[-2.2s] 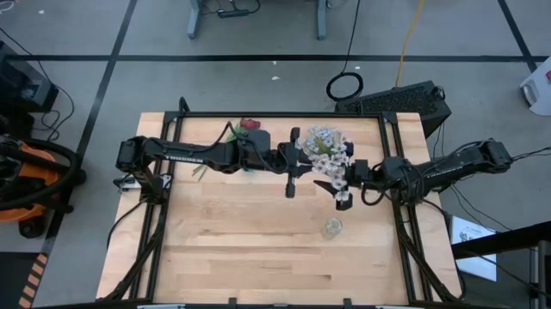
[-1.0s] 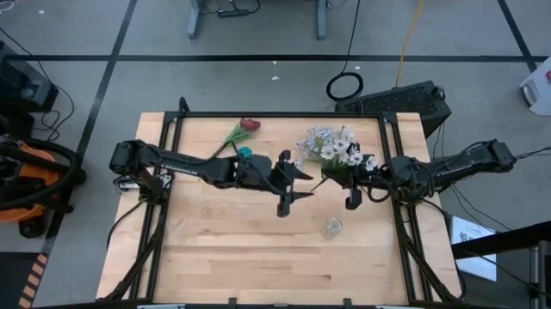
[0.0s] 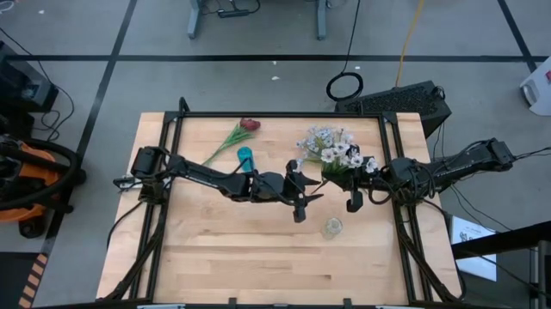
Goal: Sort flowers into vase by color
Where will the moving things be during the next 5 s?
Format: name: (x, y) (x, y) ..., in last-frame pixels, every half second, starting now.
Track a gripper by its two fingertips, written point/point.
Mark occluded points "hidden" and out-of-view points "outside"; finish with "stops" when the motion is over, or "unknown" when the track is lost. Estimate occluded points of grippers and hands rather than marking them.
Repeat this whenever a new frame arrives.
white flower bunch: (337, 161) (337, 164) (338, 167) (339, 171) (339, 174) (339, 174) (341, 172) (344, 173) (344, 174) (340, 185) (334, 194)
robot's left gripper: (321, 184)/(323, 195) (322, 187)/(322, 189) (322, 186)/(323, 194) (320, 188)/(320, 189) (316, 193)/(316, 194) (318, 194)/(318, 195) (319, 194)/(319, 196) (316, 205)/(317, 214) (304, 197)/(306, 209) (296, 195)/(298, 207) (297, 196)/(299, 208)
robot's right gripper: (322, 174)/(322, 173) (322, 174)/(322, 174) (322, 176)/(322, 176) (320, 180)/(320, 177) (320, 190)/(320, 175) (326, 188)/(326, 173) (326, 182)/(326, 180) (330, 182)/(330, 182) (335, 184)/(335, 183) (332, 200)/(332, 200) (328, 206)/(328, 206)

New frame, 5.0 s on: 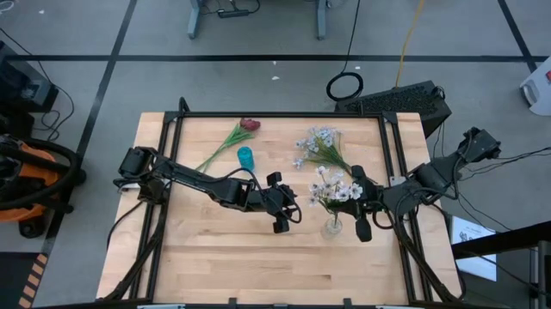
white flower bunch: (334, 194) (328, 197) (320, 203) (320, 206) (322, 209) (324, 212) (326, 215) (326, 217) stops
robot's right gripper: (328, 206)/(328, 206) (326, 205)/(326, 205) (319, 211)/(319, 211) (321, 213)/(321, 212) (321, 215)/(321, 211) (322, 218)/(323, 212) (326, 222)/(328, 210) (340, 233)/(341, 215) (360, 189)/(368, 174) (355, 182)/(363, 171) (349, 160)/(358, 153)

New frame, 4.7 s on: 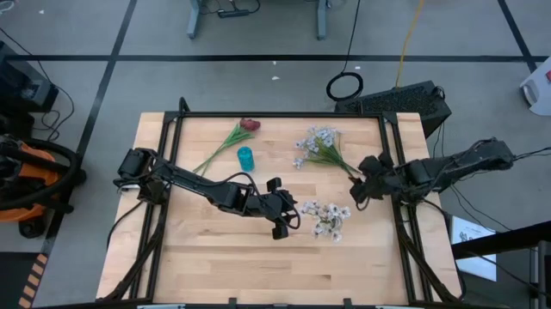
large pale blue flower bunch: (327, 154) (327, 154) (327, 154) (327, 154) (327, 154) (325, 154) (330, 144) (335, 135) (350, 126) (372, 117) (377, 112)
robot's left gripper: (297, 203)/(299, 215) (297, 203)/(299, 215) (297, 204)/(298, 216) (297, 204)/(298, 216) (296, 204)/(298, 216) (296, 204)/(298, 216) (296, 204)/(298, 216) (296, 204)/(298, 216) (285, 204)/(287, 216) (281, 180)/(285, 193) (299, 146)/(304, 160)
robot's right gripper: (349, 178)/(357, 169) (346, 154)/(355, 147) (337, 161)/(344, 153) (336, 162)/(342, 156) (338, 159)/(338, 159) (336, 159)/(336, 159) (333, 157)/(333, 157) (337, 152)/(337, 152) (352, 146)/(352, 146) (366, 139)/(366, 139) (361, 130)/(361, 130)

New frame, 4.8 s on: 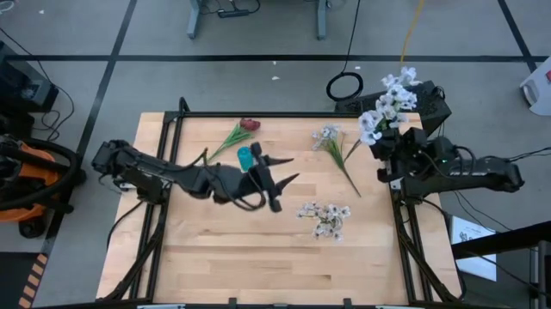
large pale blue flower bunch: (382, 111) (369, 114) (361, 117) (359, 118) (356, 119) (359, 124) (361, 128) (362, 130) (363, 132) stops
robot's left gripper: (294, 158)/(299, 172) (306, 146)/(310, 160) (313, 142)/(320, 162) (319, 148)/(324, 167) (322, 157)/(323, 165) (320, 157)/(320, 158) (310, 157)/(310, 158) (309, 157)/(309, 159) stops
robot's right gripper: (364, 133)/(364, 133) (350, 131)/(350, 131) (344, 132)/(344, 132) (338, 134)/(338, 134) (338, 134)/(338, 134) (335, 135)/(335, 132) (335, 142)/(338, 127) (337, 151)/(340, 131) (335, 155)/(337, 131) (338, 150)/(339, 131) (338, 142)/(338, 138)

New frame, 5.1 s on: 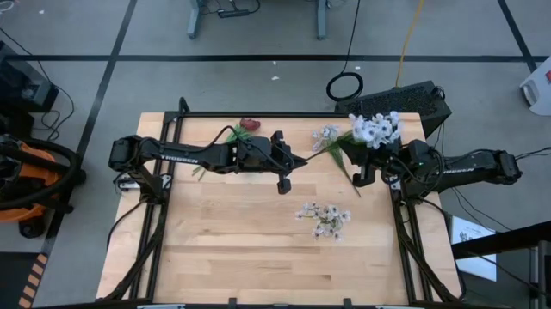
large pale blue flower bunch: (362, 135) (367, 132) (387, 131) (385, 135) (377, 144) (377, 154) (362, 167) (357, 183) (352, 192) (351, 192) (347, 197)
robot's left gripper: (306, 160)/(306, 162) (296, 153)/(299, 167) (281, 169)/(286, 185) (285, 199)/(288, 215) (299, 212)/(302, 227) (306, 218)/(309, 233) (311, 219)/(314, 234) (312, 222)/(314, 237) (319, 221)/(320, 237) (322, 216)/(325, 232) (324, 215)/(327, 230)
robot's right gripper: (338, 141)/(338, 140) (346, 138)/(346, 138) (363, 143)/(363, 143) (372, 147)/(372, 147) (364, 160)/(364, 160) (364, 172)/(364, 171) (349, 181)/(349, 181) (349, 189)/(349, 189) (344, 195)/(344, 194) (344, 194)/(344, 194) (340, 198)/(340, 198)

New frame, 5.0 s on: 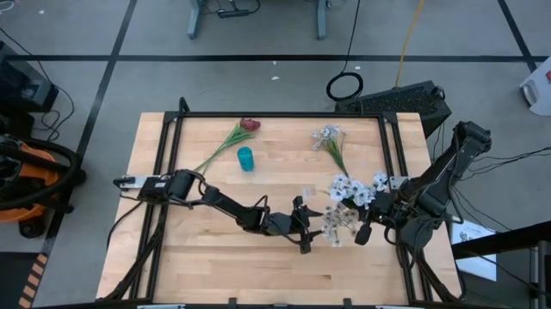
large pale blue flower bunch: (347, 197) (346, 199) (345, 202) (345, 204) (349, 203) (352, 203) (348, 208) stops
robot's left gripper: (324, 215)/(327, 230) (325, 214)/(328, 229) (325, 214)/(327, 229) (324, 214)/(327, 229) (325, 217)/(327, 232) (325, 217)/(327, 232) (325, 217)/(327, 233) (325, 219)/(327, 234) (320, 222)/(321, 238) (305, 215)/(307, 231) (299, 211)/(301, 227)
robot's right gripper: (340, 198)/(340, 198) (336, 204)/(336, 203) (333, 207)/(335, 204) (337, 210)/(340, 198) (344, 208)/(345, 199) (346, 209)/(350, 191) (354, 219)/(355, 199) (363, 218)/(362, 195) (375, 206)/(372, 185) (372, 164)/(382, 148) (379, 139)/(393, 124)

